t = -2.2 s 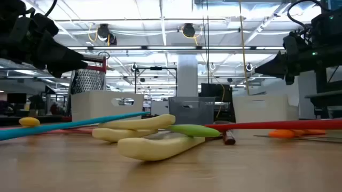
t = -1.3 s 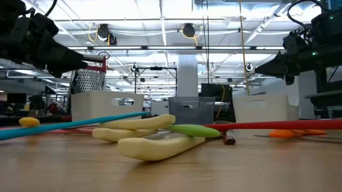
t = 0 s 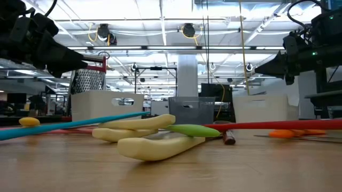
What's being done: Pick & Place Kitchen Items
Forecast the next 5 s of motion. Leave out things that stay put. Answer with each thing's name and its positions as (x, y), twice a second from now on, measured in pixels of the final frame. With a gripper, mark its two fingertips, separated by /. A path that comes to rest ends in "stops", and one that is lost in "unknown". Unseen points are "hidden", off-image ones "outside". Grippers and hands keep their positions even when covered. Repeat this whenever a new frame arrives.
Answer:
robot's right gripper: (256, 77)/(256, 78) (256, 77)/(256, 78) (256, 77)/(256, 78) (256, 77)/(256, 77) (255, 74)/(255, 74) (255, 75)/(255, 75) (255, 68)/(255, 68) (255, 56)/(255, 57) (253, 39)/(253, 39) (247, 29)/(247, 29) (261, 38)/(261, 39)

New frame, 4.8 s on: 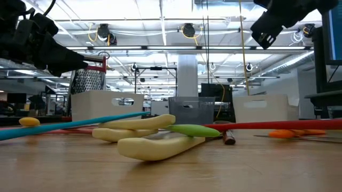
small red spatula: hidden hidden hidden hidden hidden hidden hidden hidden hidden (337, 112) (340, 97)
robot's right gripper: (253, 34)/(252, 35) (289, 59)/(288, 59) (328, 75)/(328, 75) (333, 80)/(321, 85) outside outside outside outside outside outside outside

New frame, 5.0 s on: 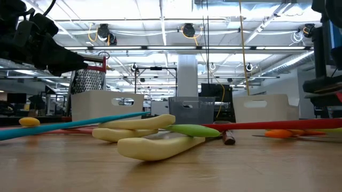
small red spatula: (340, 97) hidden hidden hidden (263, 7) (218, 13) (194, 29) (185, 50) (186, 63) (188, 76) (189, 87)
robot's right gripper: outside outside outside outside (252, 12)/(251, 15) (200, 8)/(200, 10) (196, 38)/(196, 39) (185, 49)/(185, 51) (184, 68)/(185, 69) (185, 81)/(186, 83) (186, 87)/(187, 88)

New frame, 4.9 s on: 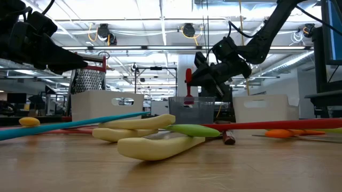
small red spatula: (189, 87) (190, 89) (190, 90) (191, 94) (189, 96) (187, 99) stops
robot's left gripper: (89, 66)/(83, 61) (89, 66)/(83, 61) (88, 66)/(83, 61) (88, 66)/(83, 61) (88, 66)/(83, 61) (88, 66)/(83, 61) (88, 66)/(83, 61) (88, 66)/(83, 61) (88, 66)/(83, 61) (89, 66)/(83, 60) (90, 60)/(86, 48)
robot's right gripper: (185, 86)/(186, 87) (187, 88)/(188, 89) (186, 88)/(188, 91) (187, 91)/(191, 96) (187, 89)/(191, 94) (187, 90)/(191, 95) (183, 71)/(186, 77) (187, 37)/(189, 44) (215, 18)/(220, 28) (258, 26)/(265, 37) (288, 37)/(290, 49)

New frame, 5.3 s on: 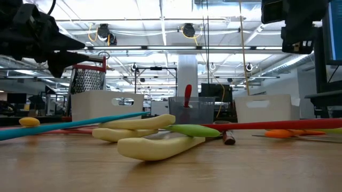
robot's left gripper: (90, 58)/(86, 46) (89, 44)/(82, 32) (97, 35)/(91, 23) (122, 26)/(117, 12) (137, 37)/(137, 19) (129, 39)/(129, 18) (105, 73)/(104, 55) (71, 85)/(74, 70) (43, 89)/(68, 78) (27, 92)/(59, 84) (20, 97)/(53, 91)
robot's right gripper: (289, 37)/(288, 49) (274, 35)/(271, 46) (278, 34)/(274, 45) (282, 17)/(275, 28) (279, 20)/(273, 29) (279, 20)/(274, 29) (279, 21)/(274, 30) stops

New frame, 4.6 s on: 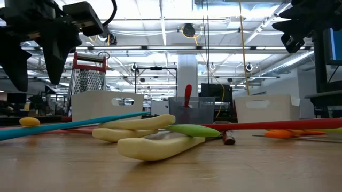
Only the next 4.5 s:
small yellow spatula: (30, 123) (30, 123) (30, 123) (29, 123) (29, 123) (25, 124) (22, 124) (28, 107) (39, 77) (51, 48)
robot's left gripper: (26, 92)/(58, 84) (19, 99)/(53, 94) (11, 120)/(48, 116) (8, 129)/(45, 125) (7, 134)/(45, 130) (7, 151)/(35, 148) (18, 143)/(22, 143) (22, 131)/(26, 130) (29, 120)/(34, 120) (49, 66)/(53, 65)

